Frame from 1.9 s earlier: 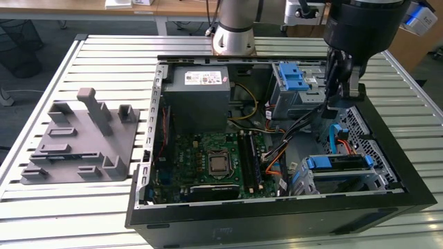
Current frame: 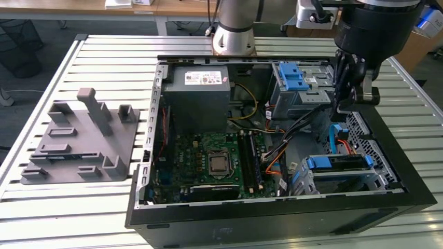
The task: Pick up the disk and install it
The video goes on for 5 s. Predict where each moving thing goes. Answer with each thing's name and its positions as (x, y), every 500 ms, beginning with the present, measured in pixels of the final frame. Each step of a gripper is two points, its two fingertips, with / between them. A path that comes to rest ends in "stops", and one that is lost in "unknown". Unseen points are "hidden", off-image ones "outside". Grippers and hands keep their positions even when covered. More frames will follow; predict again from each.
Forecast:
gripper: (337, 119)/(337, 119) (336, 117)/(338, 122) (339, 120)/(342, 129) (342, 121)/(345, 129) (341, 123)/(344, 131) (340, 127)/(343, 135) (340, 130)/(343, 138) (341, 133)/(342, 135) (341, 134)/(342, 136) (339, 134)/(339, 136) (338, 136)/(338, 139)

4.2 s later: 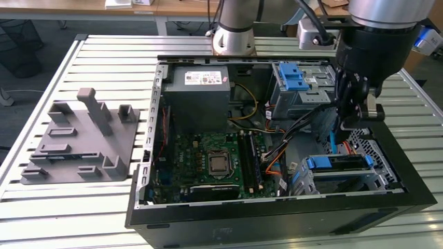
gripper: (340, 134)/(341, 136) (338, 134)/(339, 137) (337, 137)/(338, 140) (337, 137)/(338, 140) (335, 136)/(336, 139) (334, 133)/(335, 136) (334, 133)/(335, 136) (335, 136)/(336, 139) (336, 139)/(337, 142) (338, 143)/(339, 147) (339, 147)/(340, 150)

